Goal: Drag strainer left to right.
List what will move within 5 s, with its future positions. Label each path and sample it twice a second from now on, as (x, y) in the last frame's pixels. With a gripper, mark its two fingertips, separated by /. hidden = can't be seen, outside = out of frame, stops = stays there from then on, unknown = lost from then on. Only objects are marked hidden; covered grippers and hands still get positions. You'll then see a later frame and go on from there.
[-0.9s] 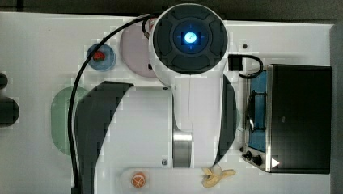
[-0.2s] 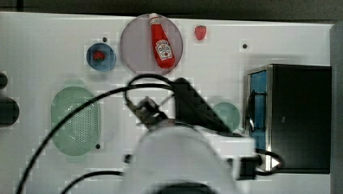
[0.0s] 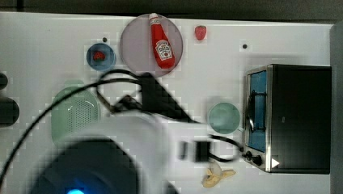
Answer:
green oval strainer: (76, 121) (76, 121) (76, 121) (76, 121) (79, 119) (80, 118) (83, 118) (96, 115) (119, 117) (136, 118) (157, 117)
gripper: (165, 143)/(136, 110) (87, 142)/(71, 116) (52, 144)/(43, 116) (70, 130)/(68, 107) (99, 128)/(100, 107) (95, 127)/(97, 105) (98, 126)/(100, 105) (111, 125)/(114, 104) (133, 128)/(136, 107) (150, 129)/(152, 108) (170, 125)/(171, 104)

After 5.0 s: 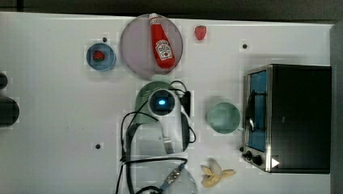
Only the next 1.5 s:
green oval strainer: (159, 116) (180, 118) stops
gripper: (172, 125)/(174, 104) (189, 131)/(191, 110) (181, 125)/(179, 103) (177, 129)/(166, 101)

